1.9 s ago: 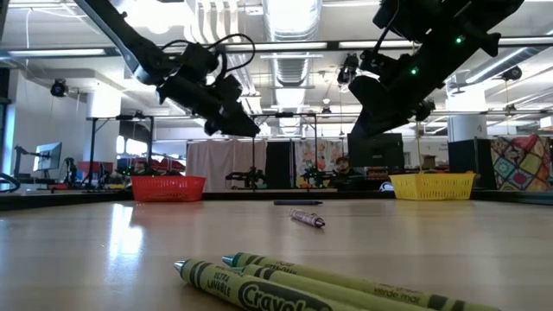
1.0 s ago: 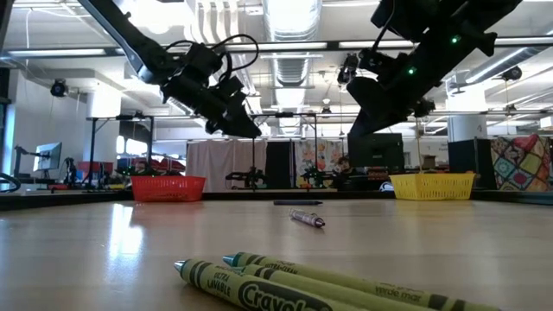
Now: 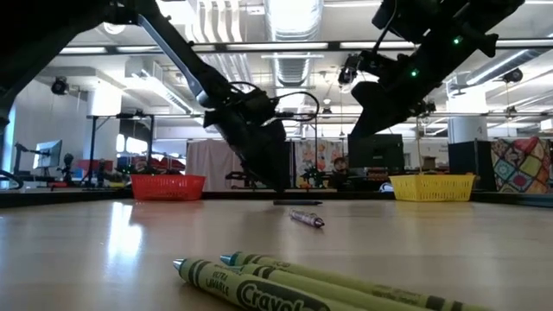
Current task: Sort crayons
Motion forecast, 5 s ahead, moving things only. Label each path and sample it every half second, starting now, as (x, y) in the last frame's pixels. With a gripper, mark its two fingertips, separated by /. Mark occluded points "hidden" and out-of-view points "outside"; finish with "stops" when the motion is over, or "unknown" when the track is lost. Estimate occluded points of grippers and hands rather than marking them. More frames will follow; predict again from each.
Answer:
dark crayon: (298, 203) (298, 203) (298, 203) (298, 203) (290, 195) (257, 160) (206, 136) (200, 146) (196, 126) (111, 118) (17, 160)
robot's left gripper: (282, 190)/(282, 188) (281, 190)/(279, 190) (277, 197)/(276, 197) (280, 200)/(279, 202) (277, 197)/(277, 197) (240, 162)/(240, 162) (194, 140)/(194, 140) (188, 150)/(188, 150) (183, 129)/(183, 129) (107, 118)/(107, 118) outside
robot's right gripper: (353, 137)/(359, 136) (353, 140)/(359, 139) (354, 140)/(359, 139) (350, 137)/(356, 136) (356, 142)/(361, 140) (371, 152)/(375, 150) (365, 148)/(370, 146) (362, 146)/(367, 144) (359, 146)/(363, 143) (333, 126)/(337, 126) (334, 137)/(336, 140)

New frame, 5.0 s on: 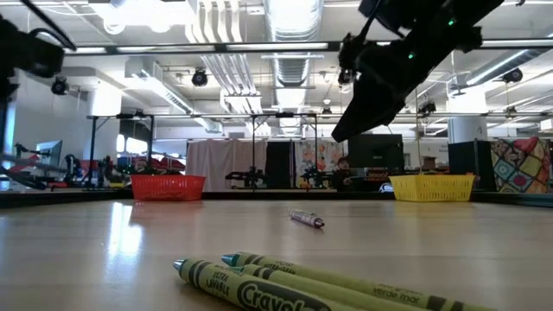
pink crayon: (307, 219) (307, 219) (307, 219) (307, 219) (306, 219) (303, 219) (301, 219) (287, 220) stops
green crayon: (305, 214) (305, 214) (305, 214) (305, 214) (307, 214) (315, 214) (324, 213) (328, 213) (351, 190) (362, 167) (383, 157)
robot's left gripper: outside outside outside outside outside (95, 132)/(80, 125) (170, 141)/(171, 142) (166, 144)/(168, 144) (193, 137)/(200, 138) (238, 167)/(242, 168) (228, 174)/(233, 174)
robot's right gripper: (334, 137)/(336, 140) (356, 131)/(357, 133) (359, 130)/(360, 132) (359, 130)/(360, 132) (357, 161)/(359, 161) (305, 175)/(312, 178) (285, 214)/(295, 211) (324, 218)/(325, 217) (350, 196)/(350, 196) (356, 165)/(356, 165) (380, 155)/(380, 154)

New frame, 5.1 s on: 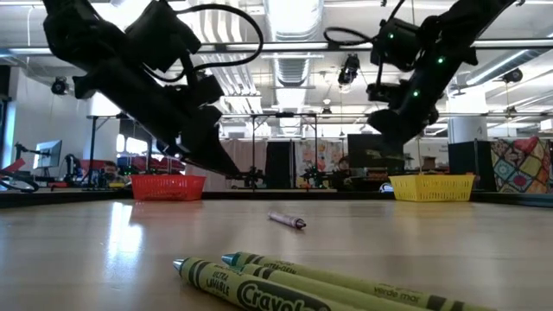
green crayon: (388, 155) (402, 193) (407, 200) (410, 200) (410, 200) (410, 200) (410, 200) (410, 200) (411, 200) (409, 200) (399, 188)
robot's left gripper: (230, 172)/(236, 173) (210, 202)/(216, 205) (210, 206)/(216, 209) (215, 204)/(222, 206) (212, 205)/(219, 208) (212, 205)/(218, 208) (211, 206)/(216, 209) (211, 205)/(216, 209) (210, 206)/(215, 209) (209, 207)/(215, 211) (206, 206)/(211, 209)
robot's right gripper: (384, 154)/(385, 153) (395, 151)/(396, 151) (390, 186)/(393, 183) (400, 199)/(401, 194) (400, 209)/(400, 206) (386, 162)/(388, 162) (412, 168)/(418, 167) (416, 188)/(422, 187) (422, 210)/(428, 208) (427, 216)/(427, 216) (416, 190)/(416, 190)

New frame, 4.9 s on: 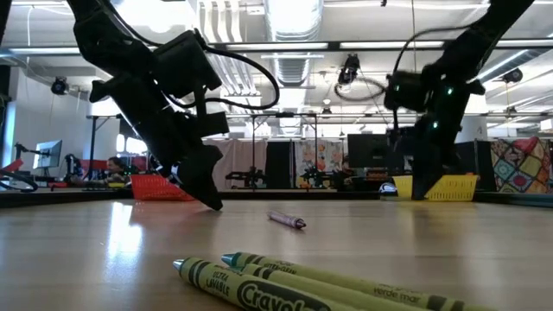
green crayon: (406, 199) (372, 146) (337, 92) (313, 45) (315, 59) (316, 69) (270, 100) (153, 125) hidden hidden hidden
robot's left gripper: (209, 208)/(214, 211) (207, 146)/(211, 146) (286, 93)/(288, 87) (302, 49)/(304, 34) (310, 42)/(312, 32) (316, 53)/(316, 52) (293, 80)/(293, 80) (165, 120)/(165, 120) outside (26, 90)/(26, 90) outside
robot's right gripper: (417, 198)/(417, 198) (405, 179)/(405, 179) (335, 97)/(335, 97) (319, 61)/(319, 61) (317, 67)/(317, 67) (317, 74)/(317, 74) (332, 84)/(337, 87) (383, 109)/(388, 109) (372, 129)/(377, 127) (353, 129)/(355, 132) (354, 145)/(357, 148)

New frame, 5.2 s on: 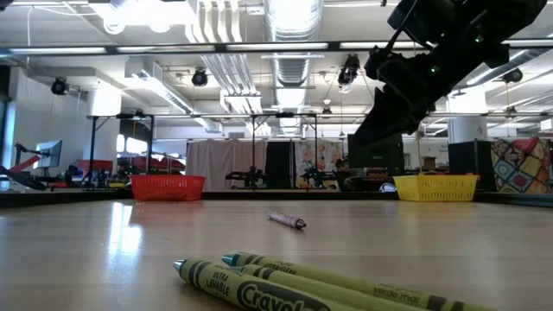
pink crayon: (287, 219) (287, 219) (287, 219) (285, 220) (281, 220) (277, 220) (277, 219) (251, 190) (213, 167) (178, 162) hidden
robot's left gripper: outside outside outside (112, 137)/(94, 135) (259, 145)/(249, 146) (284, 219)/(270, 220) (274, 237)/(272, 237) (241, 203)/(240, 203) (232, 142)/(232, 142) (185, 161)/(186, 161) (169, 164)/(174, 166)
robot's right gripper: (353, 142)/(356, 145) (343, 131)/(348, 135) (344, 129)/(348, 137) (368, 127)/(369, 139) (396, 150)/(399, 158) (401, 155)/(401, 160) (402, 156)/(403, 161) (407, 176)/(412, 178) (395, 219)/(401, 216) (385, 181)/(390, 182) (386, 180)/(391, 182)

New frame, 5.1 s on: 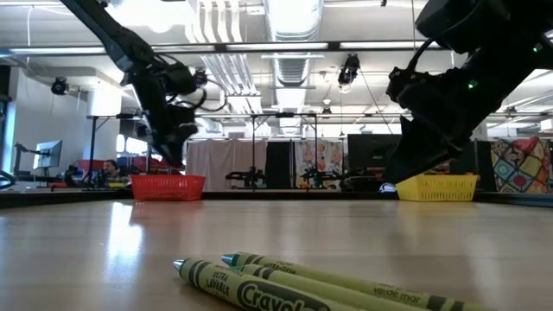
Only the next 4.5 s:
sea green crayon: (354, 285) (354, 285) (354, 285) (354, 285) (367, 283) (408, 278) (445, 252) (435, 235) (416, 223) (396, 210)
green crayon: (328, 294) (328, 294) (328, 294) (328, 294) (339, 294) (389, 289) (443, 256) (418, 240) (379, 228) (340, 217)
robot's left gripper: (172, 167)/(178, 168) (220, 151)/(220, 149) (205, 149)/(201, 144) (173, 171)/(167, 164) (158, 172)/(148, 166) (155, 178)/(145, 173) (169, 172)/(163, 168) (175, 138)/(170, 131) (185, 145)/(184, 141) (231, 135)/(236, 133)
robot's right gripper: (385, 181)/(391, 182) (365, 192)/(374, 199) (320, 219)/(338, 221) (271, 211)/(304, 214) (287, 222)/(318, 225) (326, 266)/(348, 257) (395, 254)/(400, 245) (363, 215)/(363, 214) (395, 143)/(395, 143) (427, 177)/(426, 177)

